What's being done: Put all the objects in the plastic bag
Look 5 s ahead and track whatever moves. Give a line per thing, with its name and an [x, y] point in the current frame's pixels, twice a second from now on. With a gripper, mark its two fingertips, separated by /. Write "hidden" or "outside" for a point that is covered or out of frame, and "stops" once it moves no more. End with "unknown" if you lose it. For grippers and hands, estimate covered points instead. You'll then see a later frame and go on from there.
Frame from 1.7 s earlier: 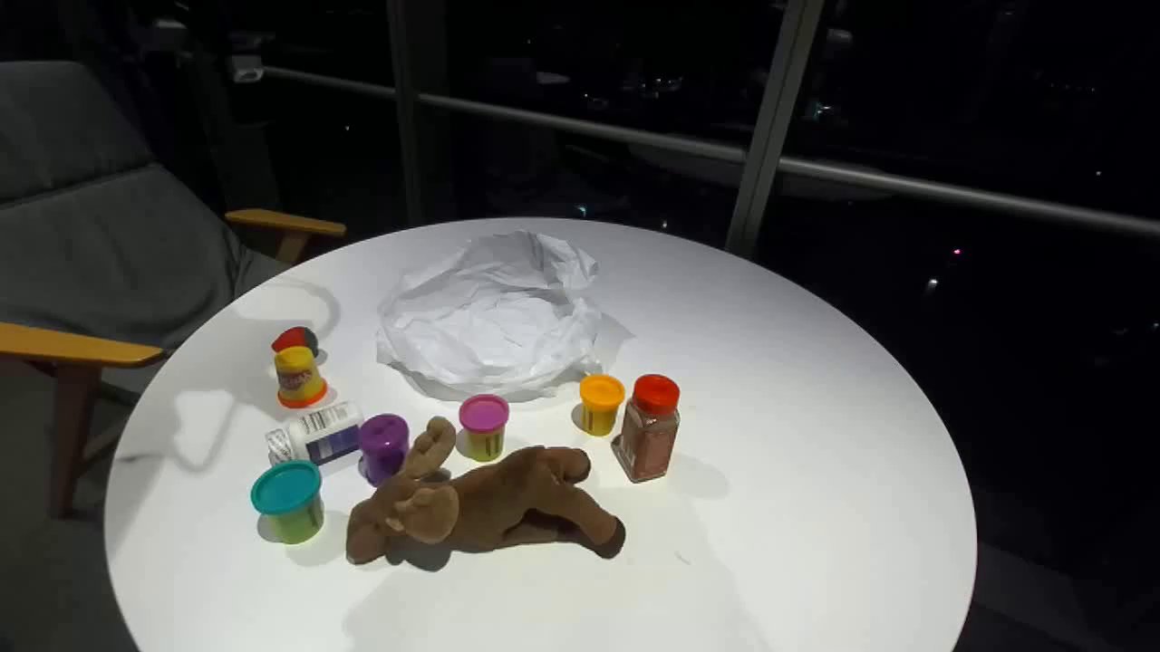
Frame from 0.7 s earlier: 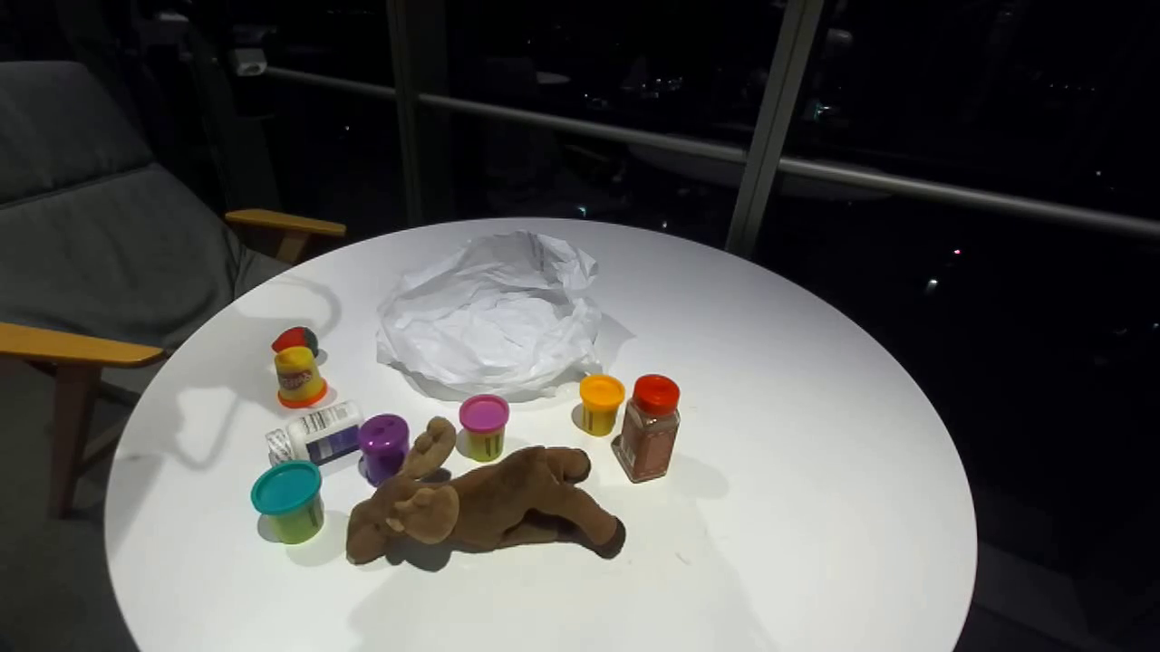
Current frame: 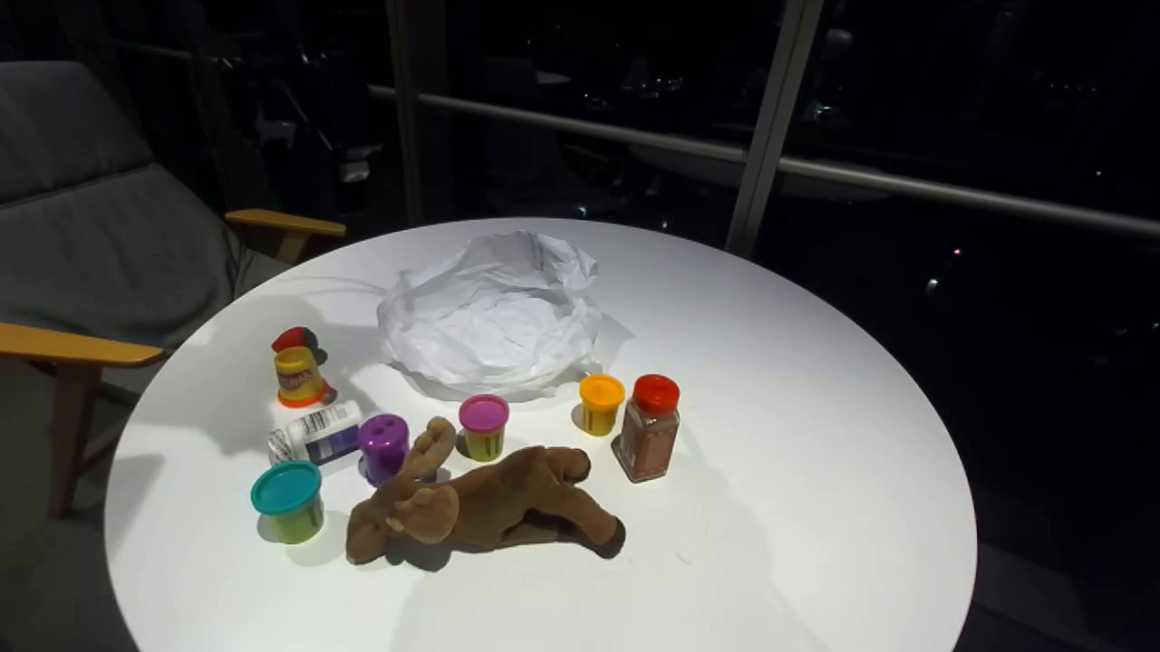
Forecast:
small yellow tub with orange lid: [600, 404] [600, 404] [600, 404] [600, 404] [600, 404] [600, 404] [600, 404] [589, 394] [535, 344] [480, 294] [492, 301]
gripper: [356, 209]/[293, 197] [466, 309]/[406, 286] [527, 349]/[470, 323] [566, 341]/[501, 327] [617, 348]/[545, 343] [641, 374]/[566, 372] [641, 400]/[577, 399] [625, 402]/[583, 402] [591, 296]/[550, 300] [496, 270]/[460, 274] [514, 305]/[483, 310]

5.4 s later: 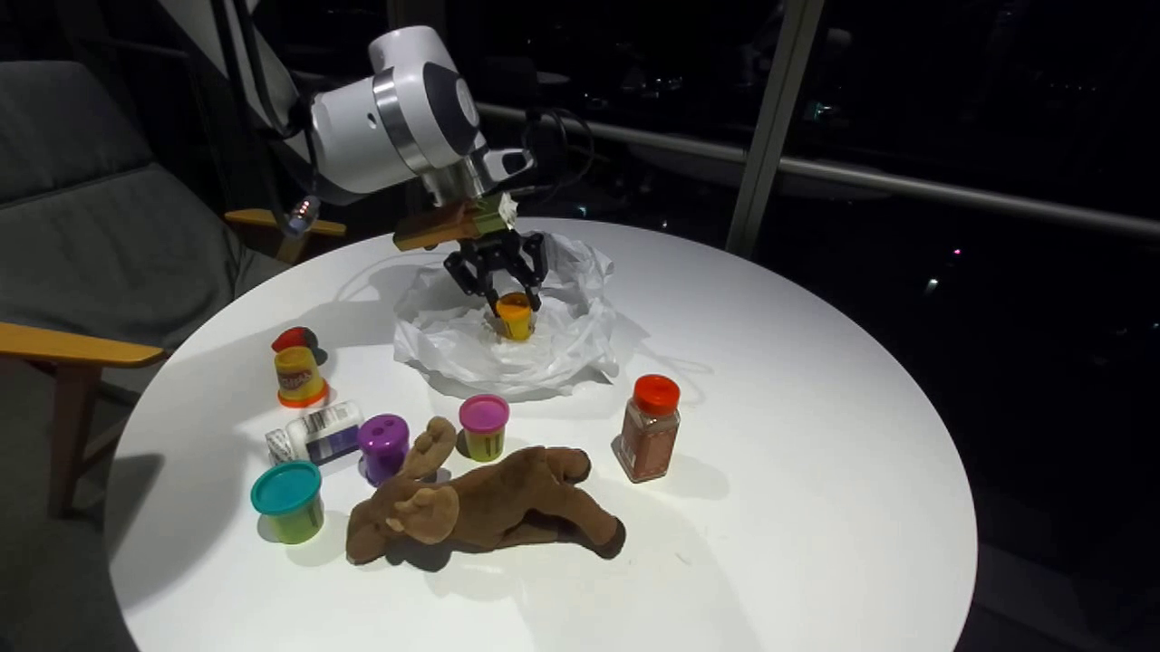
spice jar with red lid: [649, 427] [649, 427] [649, 427] [649, 427] [649, 427] [649, 427] [649, 427] [649, 427] [652, 423] [603, 330] [529, 253]
gripper: [536, 308]/[502, 314] [566, 262]/[511, 274] [618, 267]/[552, 276] [666, 357]/[597, 341] [658, 387]/[613, 352] [667, 398]/[645, 351] [663, 418]/[644, 368] [656, 425]/[642, 386] [655, 420]/[646, 393] [636, 313]/[619, 295] [526, 226]/[508, 215]

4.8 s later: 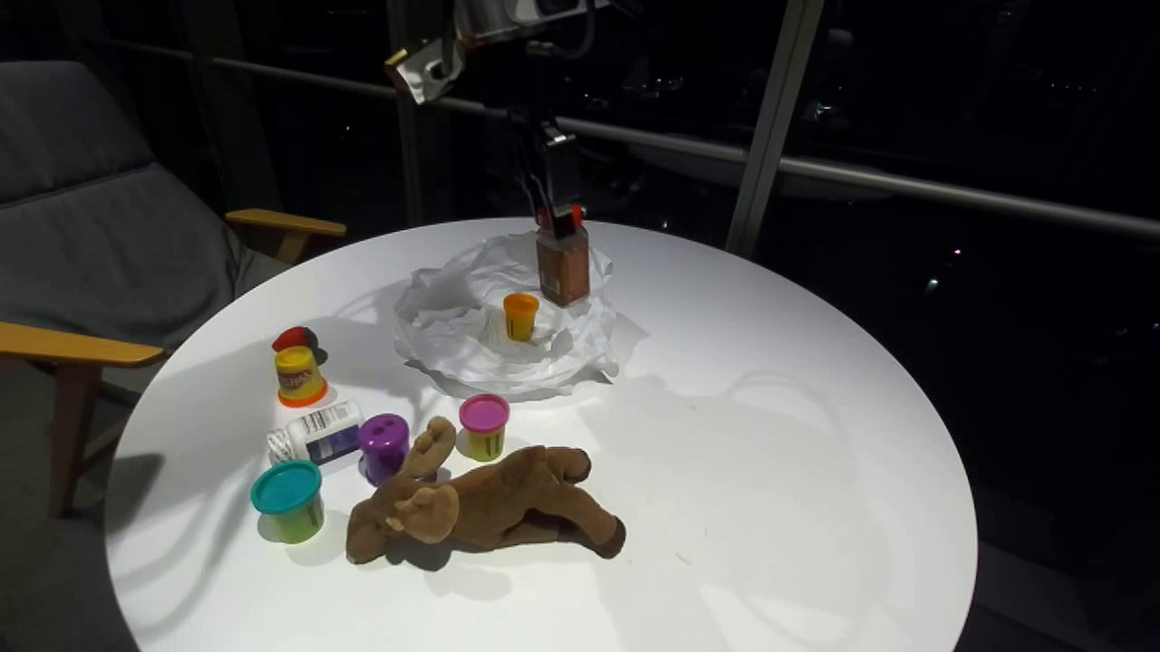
spice jar with red lid: [562, 255] [510, 265] [530, 292] [558, 302] [569, 315] [576, 324] stops
yellow tub with pink lid: [484, 427] [484, 427] [484, 427] [484, 427] [484, 427] [484, 427] [484, 427] [484, 427] [484, 427] [483, 413] [480, 338]
gripper: [564, 235]/[546, 223] [510, 250]/[490, 238] [533, 279]/[513, 268] [568, 295]/[546, 285] [582, 318]/[561, 305] [594, 280]/[554, 261] [566, 237]/[518, 221] [528, 360]/[472, 333] [505, 439]/[449, 407] [501, 441]/[467, 421] [504, 353]/[473, 340]

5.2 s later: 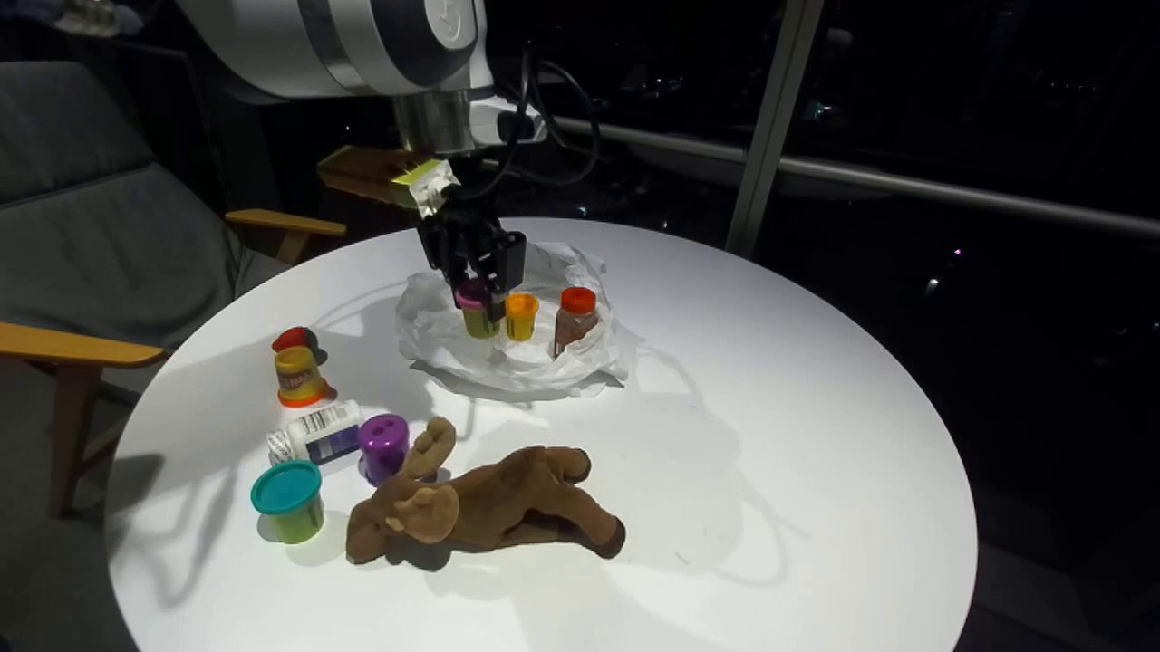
yellow tub with pink lid: [478, 308] [497, 318] [505, 326] [513, 334] [520, 342] stops
purple toy shaker: [384, 447] [384, 447] [384, 447] [384, 447] [384, 447] [384, 447] [384, 447] [384, 447] [384, 447] [389, 445] [413, 435]
gripper: [496, 318]/[466, 307] [514, 325]/[486, 316] [532, 341]/[505, 333] [543, 324]/[498, 311] [518, 260]/[466, 251] [437, 369]/[381, 345] [396, 425]/[335, 390] [398, 461]/[338, 418] [407, 455]/[350, 412] [403, 452]/[366, 423] [434, 433]/[404, 413]

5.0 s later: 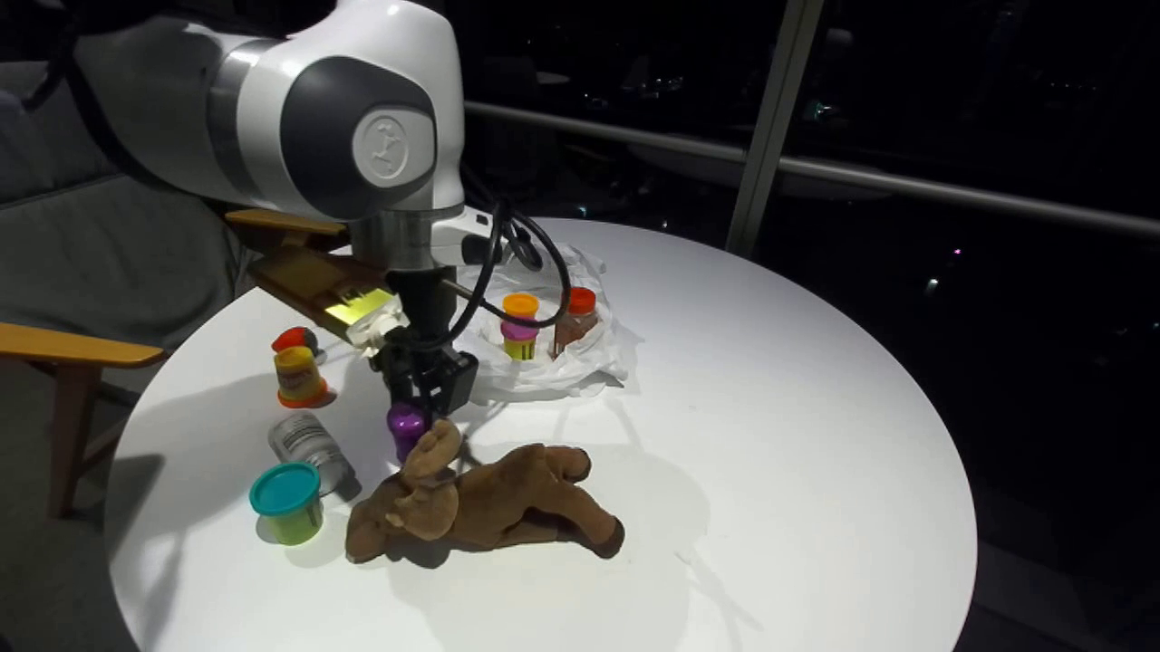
purple toy shaker: [413, 435] [430, 341] [458, 318] [475, 314] [478, 324] stops
gripper: [434, 433]/[404, 413] [449, 339]/[421, 325] [476, 308]/[451, 295] [492, 318]/[469, 307] [499, 307]/[458, 289] [464, 247]/[421, 229] [375, 320]/[331, 299] [328, 358]/[283, 331] [305, 371]/[257, 341] [308, 386]/[260, 355] [313, 388]/[286, 371]

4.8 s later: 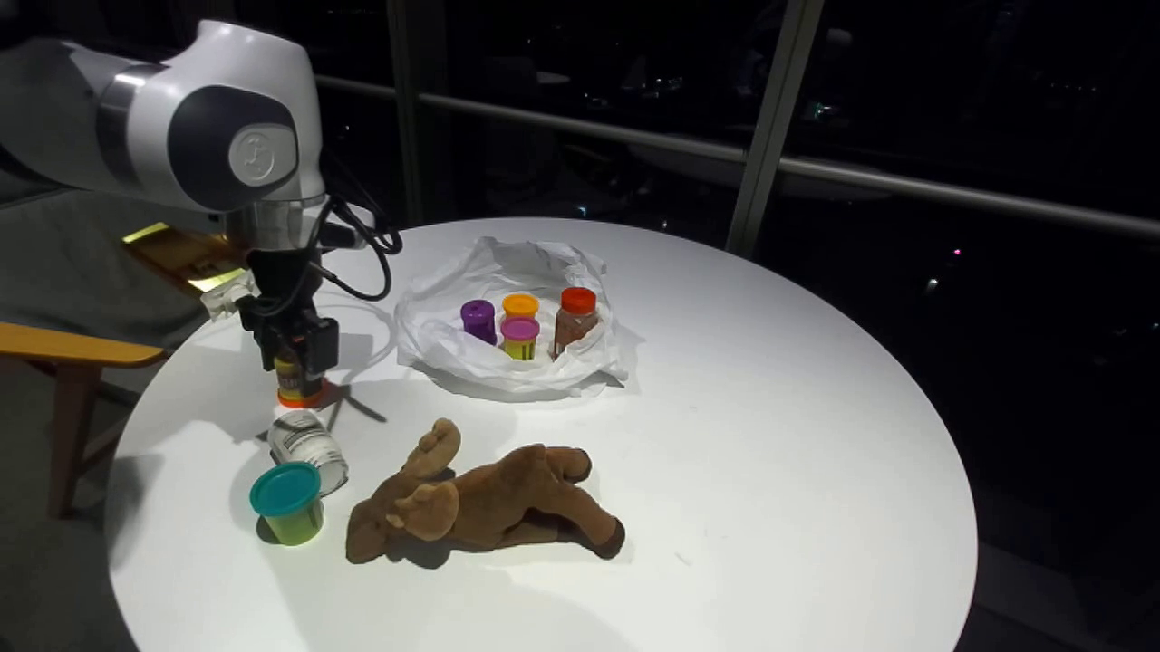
yellow Play-Doh tub with red-orange lid: [299, 377] [333, 337] [369, 311] [409, 305] [448, 299] [464, 298] stops
gripper: [311, 391]/[273, 366] [334, 369]/[312, 358] [395, 283]/[373, 275] [464, 291]/[445, 283] [474, 295]/[456, 287] [480, 291]/[449, 279] [456, 244]/[416, 230] [355, 297]/[317, 278] [306, 332]/[271, 305] [308, 354]/[277, 324] [310, 366]/[280, 335]

